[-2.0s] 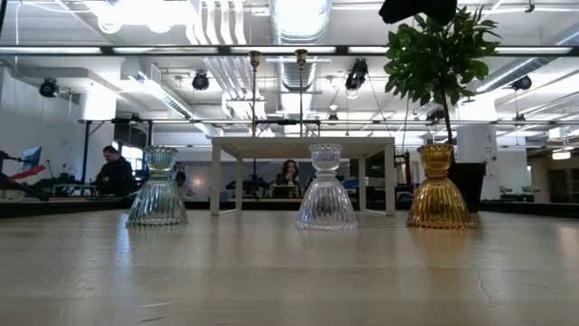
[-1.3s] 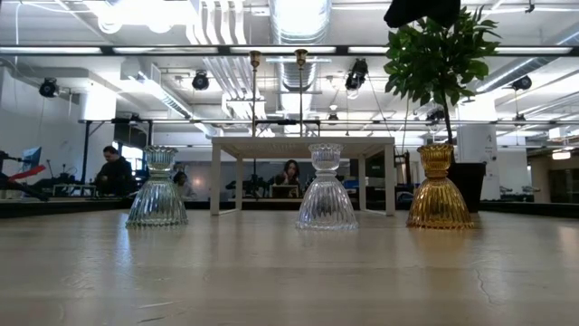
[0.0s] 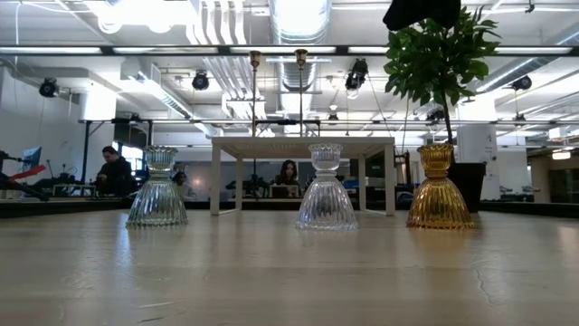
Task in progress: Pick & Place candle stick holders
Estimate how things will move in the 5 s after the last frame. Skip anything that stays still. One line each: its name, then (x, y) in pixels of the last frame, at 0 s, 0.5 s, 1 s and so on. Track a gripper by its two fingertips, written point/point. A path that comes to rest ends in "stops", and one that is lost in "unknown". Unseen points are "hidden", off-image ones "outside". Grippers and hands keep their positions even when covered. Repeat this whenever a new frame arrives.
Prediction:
tall brass candlestick holder: hidden hidden hidden hidden hidden hidden (31, 74) (101, 74) (204, 59) (256, 65) (283, 56)
robot's right gripper: (385, 24)/(387, 30) (385, 25)/(387, 30) (385, 25)/(387, 30) (385, 25)/(387, 30) (385, 25)/(387, 29) (384, 25)/(385, 29) outside/(361, 1) outside outside outside outside

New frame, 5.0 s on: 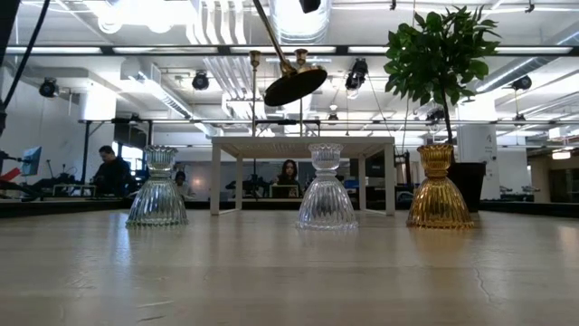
tall brass candlestick holder: (283, 56) (287, 56) (308, 38) (308, 27) (308, 30) (308, 31) (308, 26) (308, 26) (344, 29) (402, 14) (372, 35)
robot's right gripper: outside outside outside outside/(249, 12) outside/(261, 2) outside outside outside (304, 1)/(305, 2) outside (367, 13)/(368, 13)

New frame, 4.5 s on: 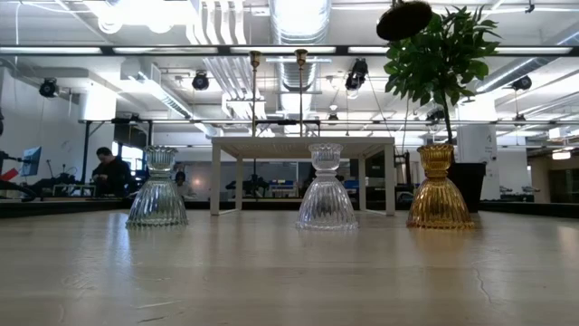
tall brass candlestick holder: (402, 14) (372, 35) (342, 56) (345, 68) (350, 72) (353, 69) (349, 75) (347, 83) (345, 88) (346, 91) (345, 94)
robot's right gripper: outside (367, 13)/(368, 13) (339, 59)/(340, 59) (333, 88)/(333, 88) (341, 93)/(342, 93) (344, 85)/(345, 85) (345, 91)/(345, 91) (342, 103)/(343, 103) (341, 104)/(341, 104) (342, 109)/(342, 110) (341, 113)/(341, 113)

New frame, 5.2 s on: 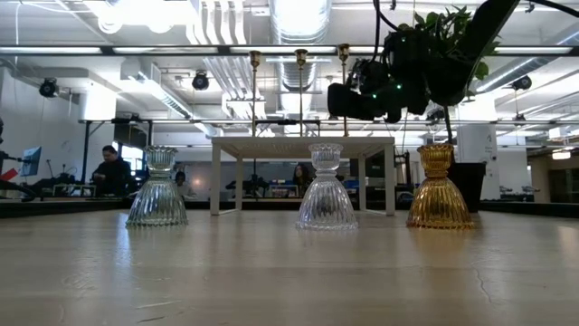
robot's right gripper: (340, 113)/(341, 113) (340, 116)/(341, 116) (342, 118)/(345, 119) (338, 115)/(348, 117) (336, 109)/(351, 111) (346, 99)/(361, 101) (352, 72)/(365, 79) (355, 16)/(365, 31) outside outside outside

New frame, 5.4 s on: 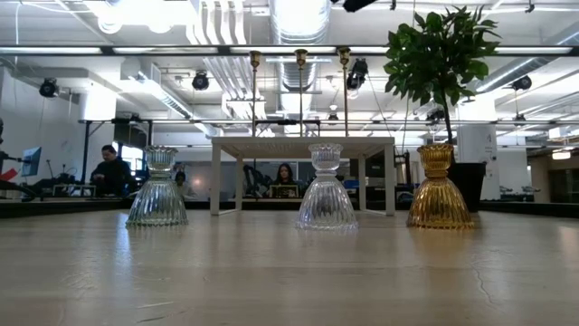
amber glass candle holder: (439, 189) (439, 189) (439, 189) (439, 189) (439, 189) (439, 189) (439, 189) (439, 189) (439, 189) (431, 189) (414, 189)
robot's left gripper: outside/(183, 0) outside outside outside (172, 1)/outside (173, 4)/(182, 3) (172, 4)/(182, 3) (172, 4)/(182, 4) (173, 4)/(182, 4) (175, 6)/(184, 7) (181, 10)/(190, 11)
robot's right gripper: (333, 1)/(343, 11) (339, 64)/(356, 77) (331, 68)/(344, 92) (342, 89)/(344, 103) (332, 124)/(332, 132) (317, 123)/(319, 128) (317, 119)/(325, 128) (325, 97)/(345, 108) (330, 117)/(357, 132) (328, 155)/(348, 161) (317, 159)/(333, 167)

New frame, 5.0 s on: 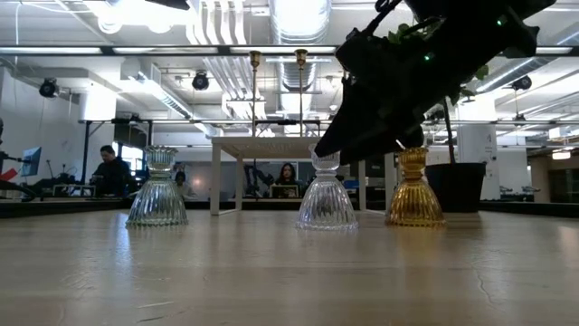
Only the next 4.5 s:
clear glass candle holder: (327, 189) (313, 190) (299, 190) (308, 187) (306, 148) (305, 99) (308, 50) (308, 83) (303, 107) (301, 117)
amber glass candle holder: (414, 189) (389, 189) (364, 189) (374, 189) stops
robot's right gripper: (317, 159)/(333, 167) (309, 166)/(322, 172) (270, 184)/(289, 185) (283, 182)/(296, 181) (280, 172)/(290, 172) (279, 73)/(290, 80) (293, 35)/(302, 43) (294, 81)/(303, 84) (294, 103)/(303, 104) (290, 115)/(299, 116)

